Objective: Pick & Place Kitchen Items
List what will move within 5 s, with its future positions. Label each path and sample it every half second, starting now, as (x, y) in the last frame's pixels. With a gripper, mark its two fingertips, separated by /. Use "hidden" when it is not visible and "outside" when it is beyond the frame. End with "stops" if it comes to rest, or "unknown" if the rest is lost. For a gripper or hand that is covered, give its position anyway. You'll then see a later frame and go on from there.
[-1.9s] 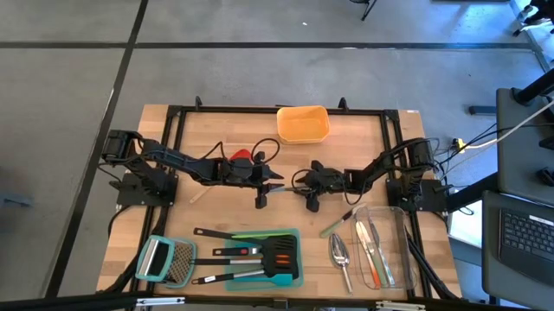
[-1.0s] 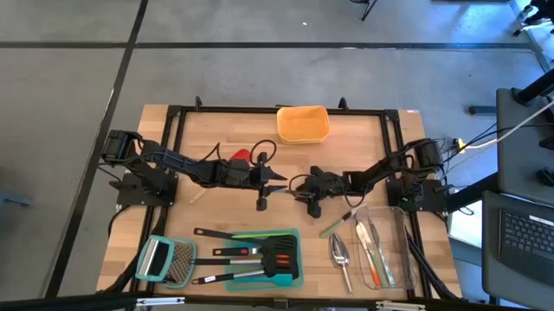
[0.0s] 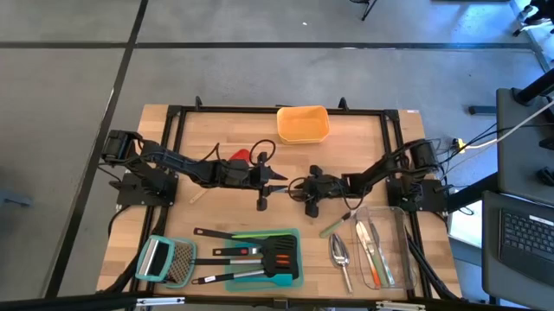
robot's left gripper: (288, 179)/(288, 186) (288, 180)/(288, 186) (280, 190)/(279, 196) (285, 195)/(284, 202) (286, 184)/(286, 193) (284, 184)/(283, 195) (284, 180)/(283, 193) (285, 178)/(284, 187) (282, 184)/(282, 185) (279, 190)/(279, 191) (277, 198)/(277, 198)

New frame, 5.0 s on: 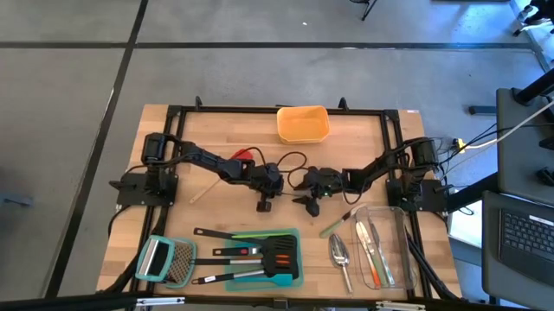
knife with silver blade: (289, 194) (287, 194) (265, 185) (258, 177) (259, 179) (257, 182) (256, 182) (262, 179) (268, 179) (268, 181) (269, 184)
robot's left gripper: (277, 198)/(277, 198) (275, 195)/(275, 196) (248, 186)/(248, 187) (248, 176)/(248, 177) (256, 182)/(256, 182) (255, 184)/(255, 185) (257, 186)/(257, 187) (265, 177)/(265, 178) (273, 184)/(273, 185) stops
robot's right gripper: (294, 200)/(295, 189) (293, 196)/(295, 186) (292, 199)/(294, 189) (293, 200)/(294, 190) (293, 199)/(294, 189) (293, 199)/(294, 189) (292, 198)/(294, 189) (290, 198)/(292, 188) (287, 207)/(284, 196) (280, 198)/(279, 185) (269, 208)/(270, 188)

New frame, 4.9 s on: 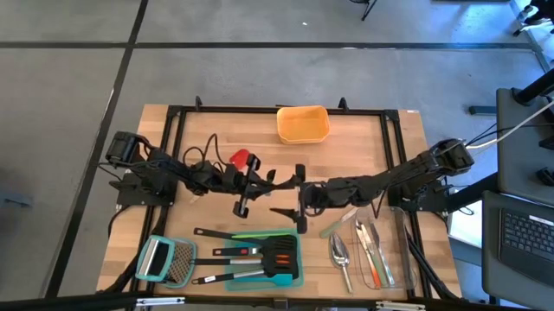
knife with silver blade: (269, 183) (266, 188) (264, 194) (265, 194) (266, 193) (269, 191) stops
robot's left gripper: (275, 187)/(274, 188) (271, 193)/(271, 194) (270, 198)/(270, 199) (271, 198)/(271, 199) (272, 196)/(272, 197) (274, 194)/(274, 195) (275, 194)/(274, 194) (275, 195)/(275, 196) (275, 195)/(275, 195) (276, 195)/(276, 196) (278, 189)/(276, 199)
robot's right gripper: (269, 208)/(270, 188) (270, 213)/(270, 193) (269, 207)/(270, 187) (263, 205)/(264, 186) (263, 203)/(264, 184) (263, 203)/(264, 187) (260, 202)/(261, 187) (254, 206)/(256, 191) (256, 198)/(256, 194) (257, 198)/(258, 197) (258, 201)/(258, 200)

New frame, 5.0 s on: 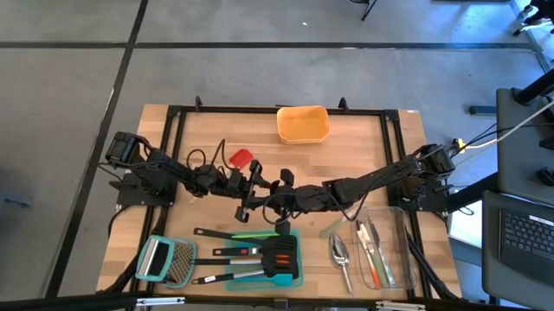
knife with silver blade: (272, 193) (281, 189) (304, 180) (331, 185) (351, 205) (368, 225) (374, 237) (377, 241) (377, 242) (371, 246) (370, 247)
robot's left gripper: (278, 189)/(276, 199) (277, 186)/(273, 205) (271, 180)/(268, 198) (271, 177)/(269, 195) (271, 175)/(270, 191) (271, 174)/(270, 191) (269, 185)/(267, 203) (263, 199)/(259, 218) (260, 204)/(256, 223) stops
robot's right gripper: (258, 201)/(258, 200) (269, 195)/(269, 194) (299, 202)/(299, 202) (340, 219)/(340, 219) (362, 239)/(362, 239) (374, 263)/(375, 263) (384, 281)/(385, 281) (386, 277)/(386, 277) (385, 278)/(386, 278) (385, 276)/(386, 276) (386, 273)/(386, 273)

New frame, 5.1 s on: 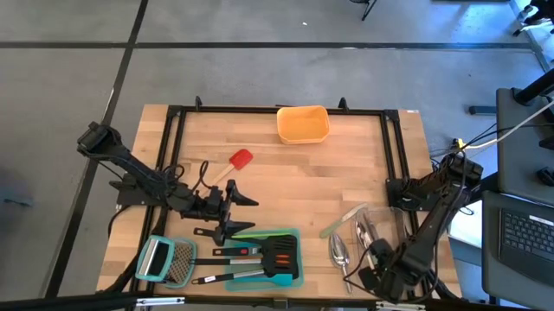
robot's right gripper: (387, 275)/(388, 275) (387, 276)/(388, 276) (385, 274)/(385, 274) (385, 274)/(386, 274) (388, 279)/(389, 279) (384, 273)/(385, 273) (380, 275)/(380, 275) (378, 276)/(382, 274) (374, 274)/(382, 269) (367, 267)/(375, 261) (379, 248)/(389, 244)

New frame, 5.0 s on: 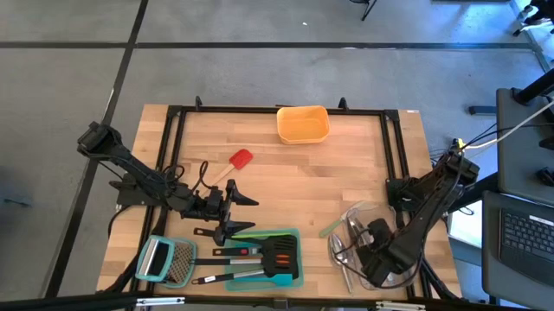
knife with silver blade: (363, 247) (364, 247) (366, 256) (367, 259) stops
clear plastic container: (378, 244) (378, 244) (381, 255) (382, 258) stops
orange-handled knife: (361, 253) (361, 253) (361, 261) stops
teal-handled knife: (364, 253) (364, 253) (364, 262) (364, 265) stops
steel table knife: (374, 250) (374, 250) (376, 258) (377, 262) stops
robot's right gripper: (379, 248)/(389, 244) (381, 268)/(382, 268) (391, 292)/(391, 292) (390, 294)/(390, 294) (370, 250)/(370, 250) (346, 235)/(346, 235) (352, 241)/(353, 241) (351, 247)/(351, 247) (361, 272)/(361, 272) (368, 274)/(368, 274) (359, 268)/(359, 268)

